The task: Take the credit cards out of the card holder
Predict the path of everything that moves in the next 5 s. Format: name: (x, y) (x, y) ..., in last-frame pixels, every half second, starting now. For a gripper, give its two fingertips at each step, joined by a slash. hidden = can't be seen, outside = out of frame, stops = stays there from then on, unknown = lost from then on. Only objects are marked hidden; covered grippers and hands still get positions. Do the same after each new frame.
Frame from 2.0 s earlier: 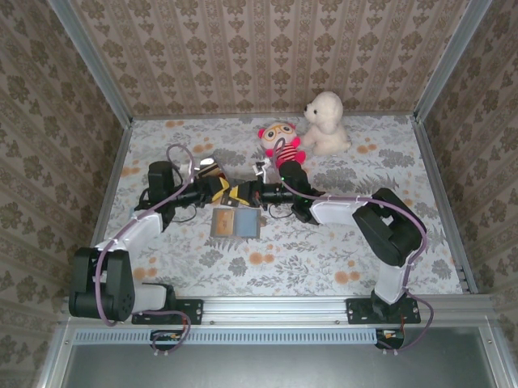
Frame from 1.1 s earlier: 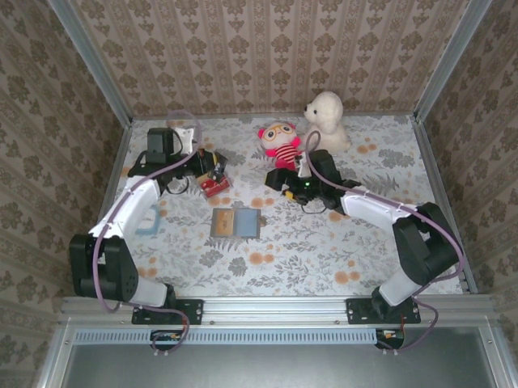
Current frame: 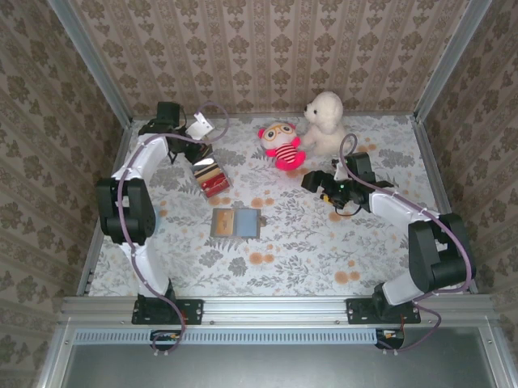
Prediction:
grey card holder: (236, 223) (236, 223) (236, 223) (236, 223) (236, 223) (240, 223) (253, 224) (265, 225) stops
black credit card: (203, 154) (204, 159) (204, 162) stops
orange credit card: (224, 222) (224, 222) (224, 222) (224, 222) (224, 222) (229, 223) (242, 225) (253, 226) stops
robot's left gripper: (205, 149)/(205, 149) (206, 153)/(206, 153) (204, 153)/(207, 156) (194, 144)/(206, 149) (184, 165)/(209, 161) (180, 189)/(202, 176) (190, 200)/(209, 187) (207, 211)/(224, 201) (232, 223)/(239, 220) (244, 224)/(245, 223) (244, 224)/(245, 224)
robot's right gripper: (302, 185)/(320, 197) (301, 184)/(319, 197) (300, 184)/(317, 197) (294, 188)/(312, 200) (250, 206)/(268, 208) (231, 219)/(239, 219) (231, 221)/(238, 221) (255, 222)/(262, 220) (261, 216)/(266, 216) (258, 217)/(262, 218) (260, 219)/(263, 220)

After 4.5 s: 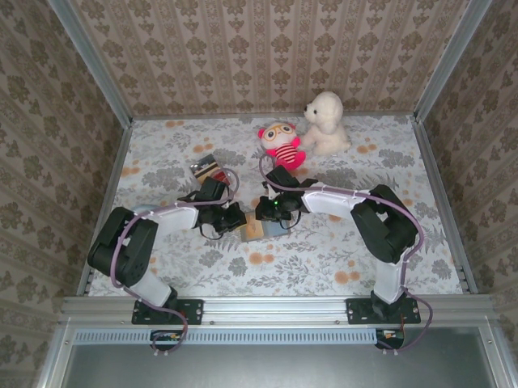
orange credit card: (253, 226) (253, 226) (253, 226) (254, 226) (255, 226) (255, 226) (255, 226) (258, 225) (263, 219) (262, 205) (258, 192)
robot's left gripper: (244, 224)/(245, 223) (244, 224)/(245, 224) (244, 224)/(244, 224) (244, 224)/(244, 224) (242, 225)/(246, 223) (243, 225)/(244, 224) (243, 225)/(243, 225) (242, 226)/(245, 224) (241, 224)/(247, 221) (237, 200)/(249, 193) (247, 190)/(256, 182)
robot's right gripper: (258, 217)/(262, 218) (260, 220)/(263, 220) (259, 221)/(262, 222) (260, 221)/(261, 222) (262, 221)/(262, 221) (261, 221)/(265, 222) (259, 223)/(263, 224) (262, 222)/(263, 222) (272, 217)/(273, 217) (276, 204)/(276, 204) (266, 189)/(267, 189)

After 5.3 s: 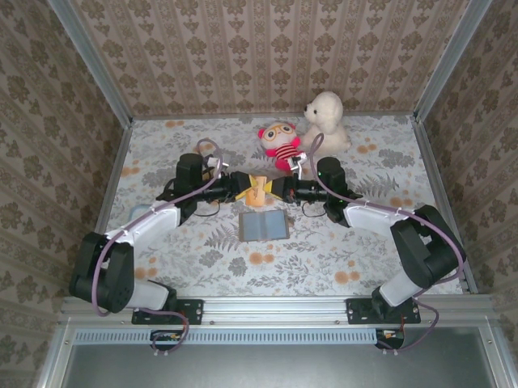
orange credit card: (257, 192) (257, 190) (233, 179) (208, 167) (202, 155) (205, 164) (208, 171) stops
robot's left gripper: (251, 188)/(256, 183) (253, 184)/(254, 184) (245, 185)/(245, 185) (219, 172)/(219, 172) (201, 151)/(201, 151) (209, 158)/(209, 158) (212, 166)/(212, 166) (210, 161)/(214, 169) (193, 138)/(212, 150) (179, 175)/(207, 173) (191, 209)/(211, 197)
robot's right gripper: (265, 188)/(265, 188) (265, 188)/(265, 188) (273, 186)/(285, 194) (285, 187)/(305, 191) (291, 198)/(313, 202) (291, 196)/(312, 200) (290, 196)/(311, 201) (289, 197)/(309, 202) (288, 198)/(308, 203) (275, 206)/(296, 207) (255, 212)/(276, 212)

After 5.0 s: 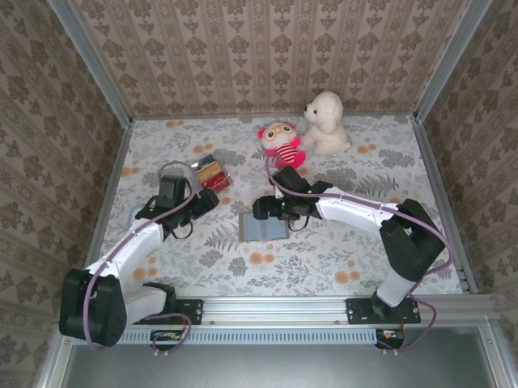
robot's left gripper: (194, 211)/(213, 199) (223, 221)/(235, 214) (235, 226)/(242, 222) (242, 228)/(249, 225) (249, 227)/(250, 226) (254, 226)/(254, 226) (224, 200)/(237, 196) (158, 178)/(187, 170) (140, 203)/(168, 193) (144, 196)/(173, 192) (158, 186)/(186, 186)
robot's right gripper: (257, 213)/(277, 213) (270, 220)/(286, 222) (273, 226)/(287, 227) (276, 228)/(290, 229) (278, 229)/(288, 230) (276, 229)/(286, 230) (271, 206)/(296, 206) (332, 158)/(365, 165) (371, 182)/(402, 191) (353, 181)/(384, 183) (347, 180)/(376, 180)

